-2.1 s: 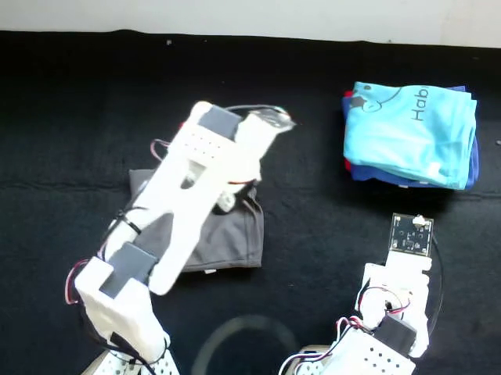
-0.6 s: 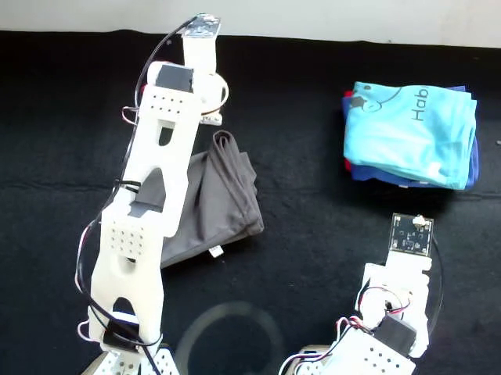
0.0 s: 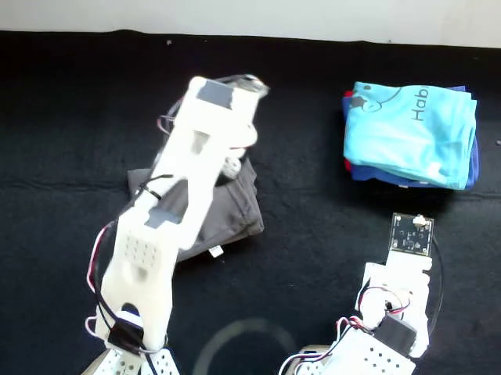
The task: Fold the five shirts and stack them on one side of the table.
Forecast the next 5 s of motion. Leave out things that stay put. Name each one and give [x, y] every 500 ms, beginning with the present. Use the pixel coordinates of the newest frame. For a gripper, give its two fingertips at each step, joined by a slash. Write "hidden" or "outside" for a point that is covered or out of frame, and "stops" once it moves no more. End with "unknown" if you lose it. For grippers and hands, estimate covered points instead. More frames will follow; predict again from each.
left gripper: [217, 172]/[222, 174] [238, 203]/[243, 206] [268, 213]/[272, 216] [205, 157]/[210, 159] [144, 168]/[150, 168] [132, 170]/[138, 170] [110, 164]/[117, 164] [101, 224]/[107, 223] [100, 253]/[106, 252] stops
right gripper: [381, 280]/[387, 280] [381, 280]/[387, 280] [381, 280]/[387, 280] [381, 280]/[387, 280] [381, 280]/[387, 280] [381, 280]/[387, 280] [381, 280]/[387, 280] [369, 263]/[376, 263] [319, 216]/[329, 213] [258, 186]/[276, 178] [240, 182]/[257, 174]

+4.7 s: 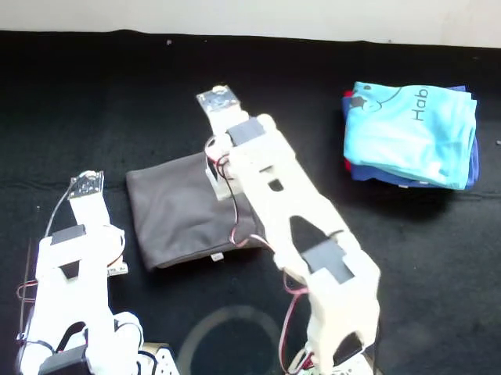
folded gray shirt: [197, 205] [200, 204] [204, 202] [297, 143] [378, 112] [420, 130] [423, 131] [423, 132] stops
left gripper: [102, 255]/[107, 255] [102, 255]/[107, 255] [102, 255]/[107, 255] [102, 255]/[107, 255] [102, 255]/[107, 255] [102, 255]/[107, 255] [102, 255]/[107, 255] [102, 255]/[107, 255] [102, 255]/[107, 255] [92, 241]/[98, 240] [76, 233]/[82, 231]
right gripper: [237, 184]/[259, 173] [241, 181]/[255, 175] [246, 179]/[251, 177] [329, 128]/[334, 127] [401, 106]/[407, 105] [466, 126]/[472, 125] [468, 129]/[475, 128] [465, 103]/[484, 104] [466, 133]/[484, 135] [470, 126]/[488, 129] [475, 111]/[494, 115]

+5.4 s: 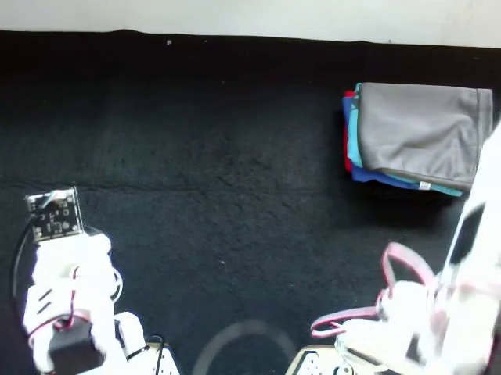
left gripper: [88, 248]/[95, 248] [103, 257]/[109, 257] [125, 269]/[132, 270] [141, 273]/[147, 274] stops
right gripper: outside [433, 244]/[441, 247] [380, 271]/[387, 273] [372, 276]/[378, 279] stops

